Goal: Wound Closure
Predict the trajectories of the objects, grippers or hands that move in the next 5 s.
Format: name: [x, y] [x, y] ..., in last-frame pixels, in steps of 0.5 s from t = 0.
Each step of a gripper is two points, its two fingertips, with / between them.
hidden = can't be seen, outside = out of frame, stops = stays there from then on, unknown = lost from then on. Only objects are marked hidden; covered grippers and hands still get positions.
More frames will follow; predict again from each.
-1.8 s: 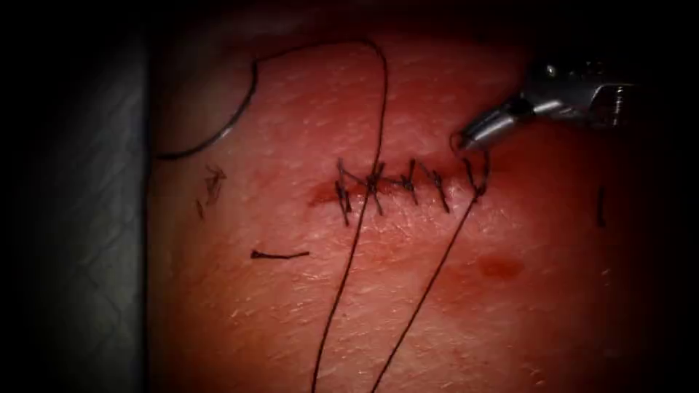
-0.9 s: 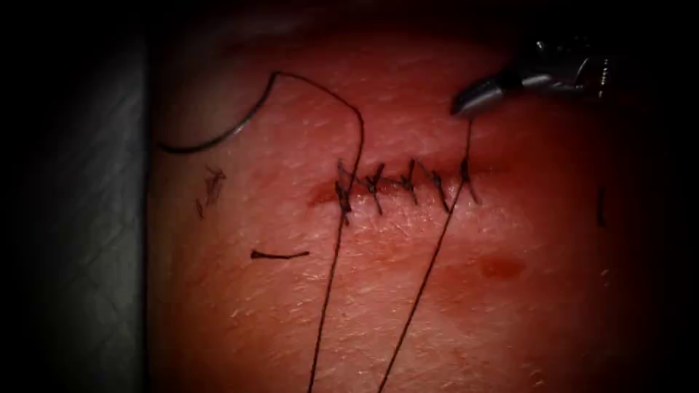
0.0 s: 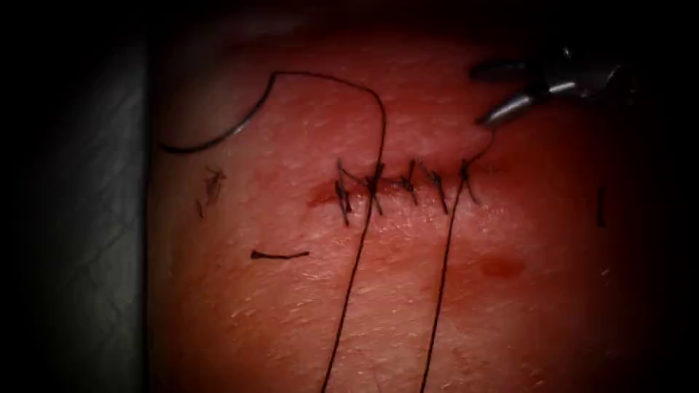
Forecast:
long black suture thread: [384, 218] [398, 169] [408, 82] [412, 85] [404, 93] [395, 101] [388, 99] [384, 90] stops
short black suture tail: [487, 138] [511, 143] [500, 134] [495, 137] [496, 138] [497, 138] [499, 138] [500, 136] [497, 138] [489, 139] [477, 140]
left gripper: outside [350, 257]/[354, 273] [371, 87]/[374, 103] [386, 83]/[390, 97] [396, 126]/[400, 137] [405, 170]/[409, 177] [395, 172]/[399, 180] [395, 141]/[400, 151] [395, 138]/[400, 148] [394, 145]/[399, 154] [386, 140]/[391, 149]
right gripper: [471, 72]/[479, 122] [547, 77]/[554, 135] [544, 88]/[546, 127] [475, 113]/[467, 128] [476, 86]/[453, 114] [478, 59]/[439, 100] [482, 82]/[449, 114] [472, 127]/[460, 139] [467, 135]/[461, 142] [461, 133]/[455, 139] [461, 133]/[454, 140]

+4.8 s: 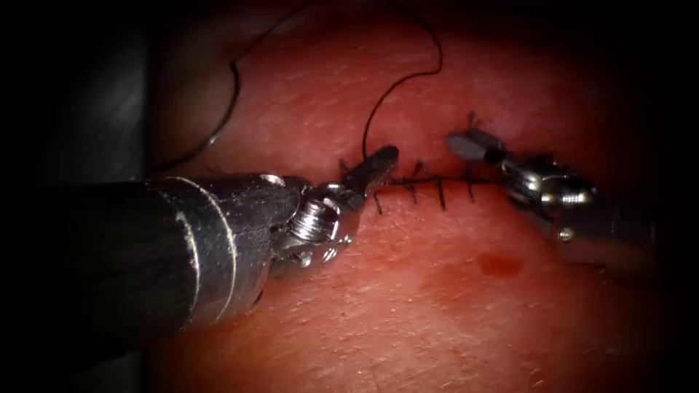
long black suture thread: [382, 87] [377, 85] [381, 70] [384, 70] [387, 75] [388, 79] [388, 79] [415, 104] [421, 104] [426, 104] [431, 104]
short black suture tail: [477, 139] [476, 142] [468, 166] [466, 182] [466, 196] [472, 214] [459, 217] [496, 227] stops
left gripper: [392, 148]/[396, 157] [375, 123]/[379, 133] outside outside outside outside outside outside outside outside outside
right gripper: [453, 134]/[447, 141] [475, 131]/[470, 138] [467, 157]/[461, 165] [465, 176]/[459, 185] [465, 192]/[460, 202] [473, 207]/[469, 217] [462, 212]/[458, 222] [486, 188]/[454, 253] [518, 168]/[479, 235] [506, 115]/[473, 175] [470, 108]/[439, 166]

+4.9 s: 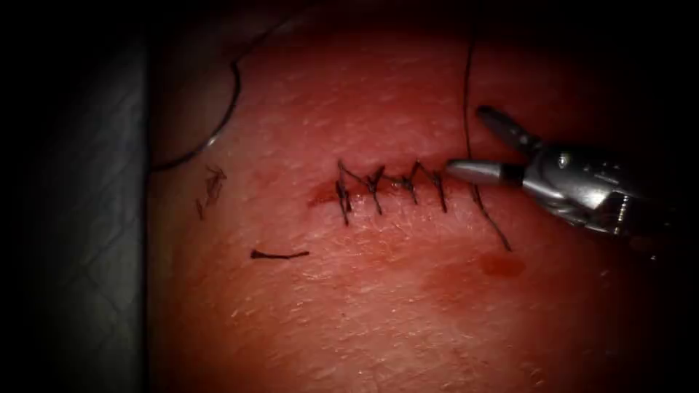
long black suture thread: [431, 104] [431, 104] [435, 104] [370, 71] [305, 39] [374, 54] [464, 110] [457, 153] [460, 159] [464, 169] [464, 169]
left gripper: outside outside outside outside outside outside [468, 85]/[472, 173] [379, 128]/[384, 283] [418, 186]/[421, 308] [513, 194]/[515, 274] [521, 205]/[521, 264]
right gripper: [478, 109]/[447, 167] [438, 104]/[406, 159] [429, 97]/[398, 153] [432, 101]/[404, 159] [435, 105]/[410, 165] [479, 151]/[456, 212] [523, 212]/[497, 274] [536, 260]/[507, 322] [558, 294]/[529, 356] outside outside

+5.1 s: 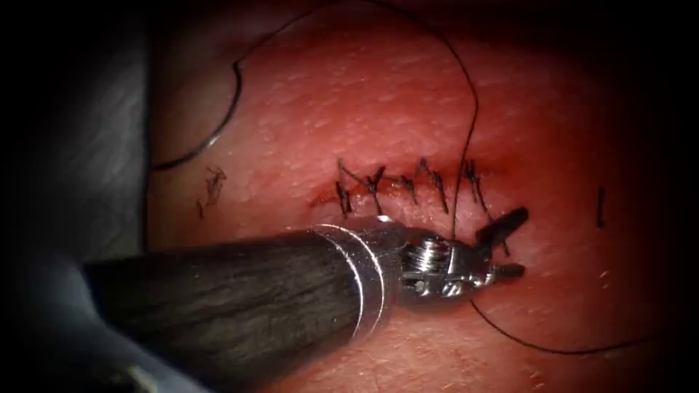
short black suture tail: [496, 230] [482, 235] [476, 222] [472, 211] [477, 215] [477, 220] [470, 213] [473, 215] [476, 216] [478, 218] [481, 220]
left gripper: [525, 213]/[523, 270] [517, 234]/[518, 242] [511, 213]/[511, 224] [491, 203]/[491, 214] [502, 214]/[501, 223] [504, 218]/[503, 228] [495, 208]/[494, 219] [500, 211]/[499, 221] [505, 213]/[504, 223] [508, 216]/[507, 225] [512, 218]/[511, 228]
right gripper: outside outside [650, 303]/[626, 359] [572, 165]/[552, 236] [487, 122]/[470, 196] [465, 130]/[448, 202] [479, 136]/[461, 206] [458, 136]/[442, 205] [436, 137]/[424, 203] [422, 150]/[414, 199] [410, 165]/[407, 193]

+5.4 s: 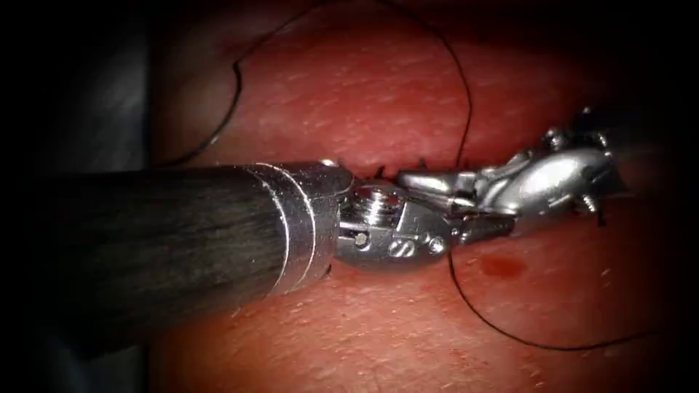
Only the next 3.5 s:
short black suture tail: [483, 222] [425, 250] [374, 273] [346, 279] [342, 275] [342, 273] stops
left gripper: [514, 219]/[513, 229] [461, 249]/[461, 261] [395, 252]/[403, 289] [303, 245]/[324, 322] [245, 250]/[266, 333] [253, 202]/[273, 290] [260, 154]/[281, 247] [264, 126]/[285, 222]
right gripper: [400, 177]/[401, 189] [449, 150]/[433, 201] [482, 135]/[455, 211] [491, 135]/[462, 215] [500, 138]/[473, 218] [510, 145]/[490, 226] [520, 152]/[507, 234] [526, 156]/[517, 239]

